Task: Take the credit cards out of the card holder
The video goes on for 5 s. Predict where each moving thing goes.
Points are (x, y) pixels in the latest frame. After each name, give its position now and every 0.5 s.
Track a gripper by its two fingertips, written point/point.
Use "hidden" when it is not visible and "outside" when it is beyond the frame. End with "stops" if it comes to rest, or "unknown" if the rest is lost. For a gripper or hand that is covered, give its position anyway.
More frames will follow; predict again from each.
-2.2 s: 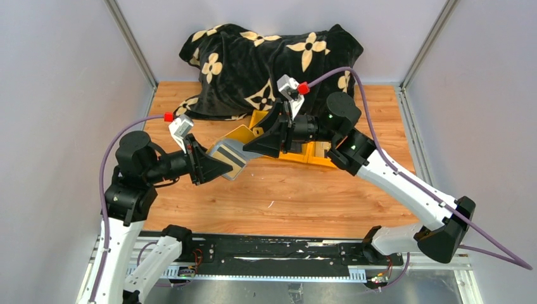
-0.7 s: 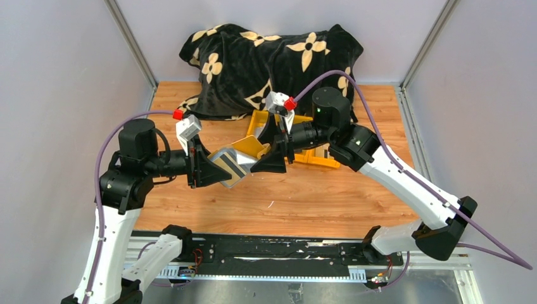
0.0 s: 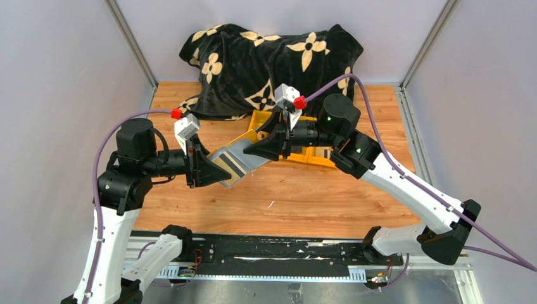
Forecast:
yellow card holder: (240, 157) (233, 155) (229, 147) (232, 142) (237, 141) (241, 144) (243, 145) (242, 145) (239, 147) (238, 150) (239, 152)
gold card with black stripe: (229, 167) (219, 163) (220, 153) (221, 147) (225, 142) (230, 144) (233, 145) (232, 146) (231, 152) (231, 157) (234, 159)
robot's left gripper: (230, 171)/(231, 175) (228, 162)/(234, 183) (224, 156)/(230, 177) (223, 152)/(225, 157) (227, 148)/(229, 151) (227, 150)/(230, 152) (231, 153)/(233, 156) (232, 154)/(236, 159) (235, 163)/(236, 169) (235, 167)/(235, 173) (235, 168)/(235, 173)
robot's right gripper: (243, 150)/(243, 142) (236, 149)/(236, 149) (240, 137)/(240, 137) (246, 134)/(246, 134) (273, 124)/(276, 108) (247, 135)/(250, 126) (242, 152)/(244, 146) (237, 151)/(238, 148) (237, 147)/(237, 146) (239, 155)/(239, 153) (242, 156)/(242, 156)

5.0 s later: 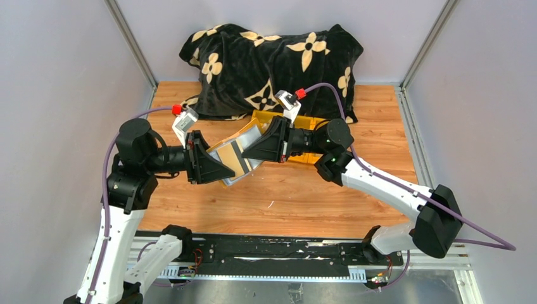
yellow card holder: (239, 152) (243, 153) (247, 151) (248, 148) (249, 147) (250, 146) (249, 143) (248, 143) (248, 144) (247, 146) (244, 148)
gold card with black stripe: (233, 159) (238, 157) (243, 154) (244, 150) (247, 150) (249, 150) (250, 148) (254, 148) (259, 148) (294, 134) (321, 141)
robot's left gripper: (234, 168)/(235, 173) (236, 166)/(236, 169) (236, 161)/(237, 164) (236, 157)/(237, 159) (237, 157)/(238, 159) (237, 156)/(237, 158) (237, 155)/(237, 157) (237, 152)/(237, 154) (236, 154)/(237, 156) (232, 154)/(234, 157) (229, 155)/(231, 157)
robot's right gripper: (242, 156)/(242, 156) (247, 153)/(247, 153) (253, 152)/(253, 152) (252, 151)/(251, 150) (256, 153)/(256, 153) (258, 153)/(258, 153) (260, 153)/(258, 151) (254, 145)/(253, 144) (262, 148)/(262, 148) (297, 133)/(297, 133) (326, 132)/(326, 132)

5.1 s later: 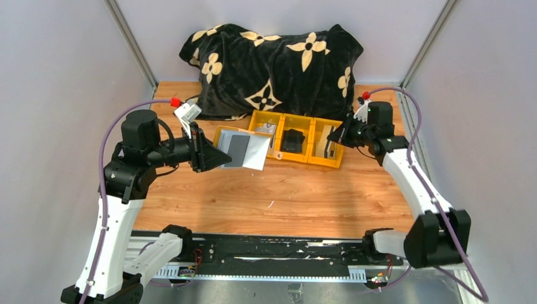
yellow card holder: (243, 148) (244, 150) (245, 152) (246, 155) (246, 163) (244, 165) (245, 163) (249, 165) (237, 164) (219, 160) (213, 154)
robot's left gripper: (229, 155)/(231, 158) (229, 158)/(231, 161) (230, 160)/(232, 163) (230, 161)/(232, 164) (230, 169)/(231, 173) (230, 170)/(231, 174) (229, 168)/(231, 174) (227, 164)/(231, 174) (221, 156)/(231, 180) (210, 151)/(226, 176) (202, 144)/(221, 164)
robot's right gripper: (328, 137)/(328, 137) (329, 136)/(329, 136) (326, 139)/(328, 140) (320, 110)/(332, 112) (266, 142)/(268, 125) (254, 162)/(254, 156) (252, 156)/(252, 156) (251, 154)/(251, 154) (243, 151)/(243, 151) (224, 150)/(224, 150) (219, 143)/(219, 143)

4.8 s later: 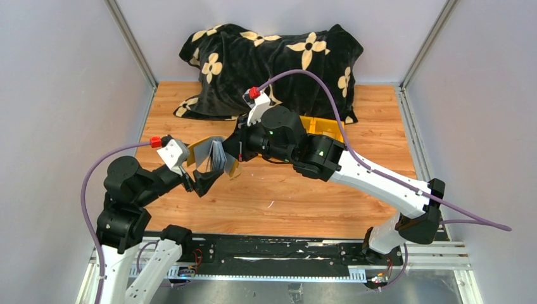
yellow card holder: (213, 156) (212, 151) (214, 157) (217, 163) (223, 167) (227, 167) (229, 172) (240, 168) (243, 168) (244, 167) (239, 156)
silver card with black stripe: hidden hidden hidden (207, 162) (211, 163) (215, 162) (218, 171) (231, 168) (233, 168) (235, 167) (230, 156)
robot's left gripper: (205, 147)/(223, 169) (200, 142)/(218, 160) (198, 142)/(213, 156) (209, 153)/(216, 164) (215, 160)/(218, 166) (220, 159)/(223, 165) (224, 164)/(227, 169) (231, 164)/(233, 178) (233, 168)/(233, 175) (234, 168)/(234, 172) (229, 156)/(231, 159)
robot's right gripper: (220, 146)/(220, 146) (219, 142)/(219, 142) (224, 150)/(224, 150) (222, 158)/(222, 158) (250, 145)/(254, 132) (237, 165)/(239, 147) (237, 169)/(237, 169) (250, 171)/(250, 171) (253, 168)/(253, 168) (255, 172)/(255, 169) (264, 151)/(268, 136)

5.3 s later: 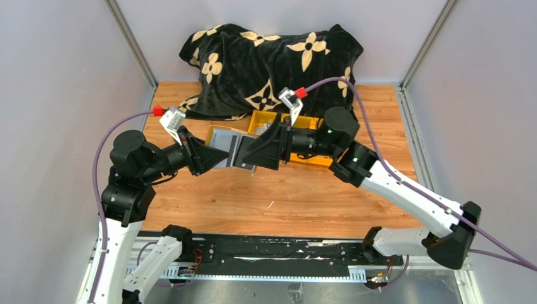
silver card with black stripe: (226, 149) (228, 150) (229, 153) (230, 152) (234, 155) (236, 157) stops
robot's left gripper: (226, 150)/(228, 153) (228, 151)/(230, 154) (231, 154)/(232, 159) (232, 155)/(233, 164) (233, 157)/(233, 161) (233, 156)/(233, 159) (232, 155)/(233, 158) (234, 155)/(234, 157) (231, 152)/(231, 155) (230, 150)/(230, 153) (227, 147)/(228, 149)
robot's right gripper: (243, 158)/(245, 148) (235, 162)/(237, 155) (234, 160)/(234, 159) (234, 159)/(234, 159) (239, 163)/(239, 163) (241, 164)/(241, 163) (239, 158)/(239, 158) (245, 160)/(245, 160) stops

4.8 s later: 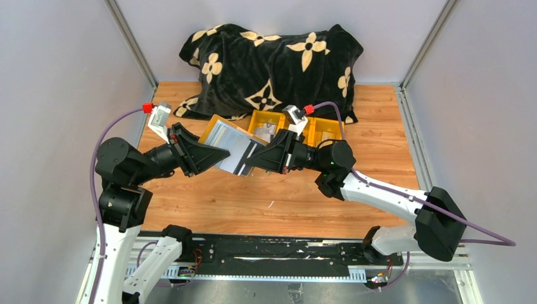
silver card with black stripe: (239, 156) (238, 155) (236, 152) (242, 157) (266, 144) (273, 125) (266, 128) (265, 139) (267, 142) stops
robot's left gripper: (227, 148)/(229, 151) (226, 147)/(227, 150) (225, 146)/(226, 148) (224, 146)/(226, 148) (216, 139)/(218, 142) (216, 144)/(219, 147) (218, 146)/(220, 150) stops
robot's right gripper: (246, 161)/(246, 161) (246, 161)/(245, 160) (244, 156)/(241, 155) (247, 155)/(247, 155) (276, 142)/(276, 142) (276, 125)/(276, 125) (266, 123)/(266, 123) (258, 134)/(258, 134) (257, 143)/(257, 143) (254, 135)/(265, 134) (259, 115)/(274, 110)

